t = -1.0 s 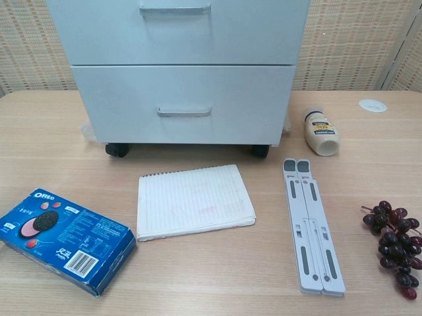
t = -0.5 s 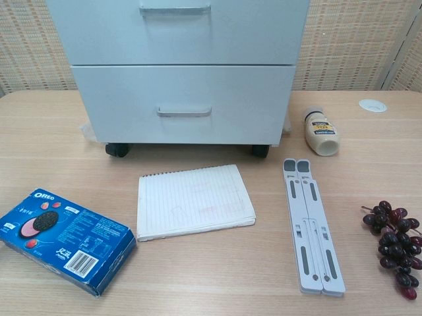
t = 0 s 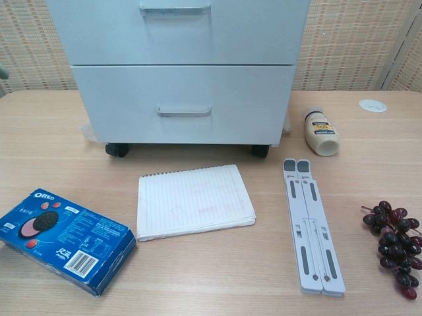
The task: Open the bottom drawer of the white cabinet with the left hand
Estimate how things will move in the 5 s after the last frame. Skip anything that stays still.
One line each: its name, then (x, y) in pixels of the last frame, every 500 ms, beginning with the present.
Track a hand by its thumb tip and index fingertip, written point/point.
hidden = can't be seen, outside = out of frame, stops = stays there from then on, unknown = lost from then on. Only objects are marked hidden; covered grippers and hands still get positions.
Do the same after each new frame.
white cabinet drawer with handle: (184, 104) (184, 104) (184, 104) (184, 104) (184, 104) (183, 106) (183, 108) (183, 109) (182, 113) (180, 119) (179, 124)
left robot hand: (0, 105)/(7, 77) (79, 93)/(119, 86) (126, 102)/(158, 94) (151, 111)/(177, 104) (157, 114)/(179, 110) (157, 116)/(179, 114) (152, 118)/(175, 118) (150, 121)/(173, 120) (146, 129)/(171, 129) (140, 138)/(166, 138) (136, 148)/(165, 148)

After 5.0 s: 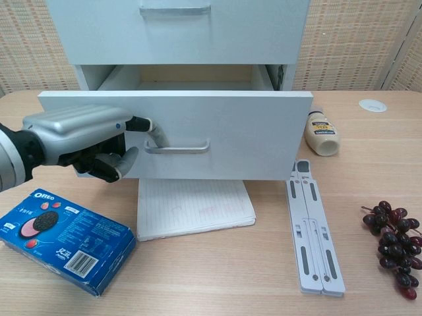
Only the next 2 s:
white cabinet drawer with handle: (179, 124) (177, 131) (176, 136) stops
left robot hand: (136, 148)/(165, 148) (133, 160)/(162, 159) (131, 165)/(164, 165) (96, 122)/(127, 126) (0, 115)/(5, 112)

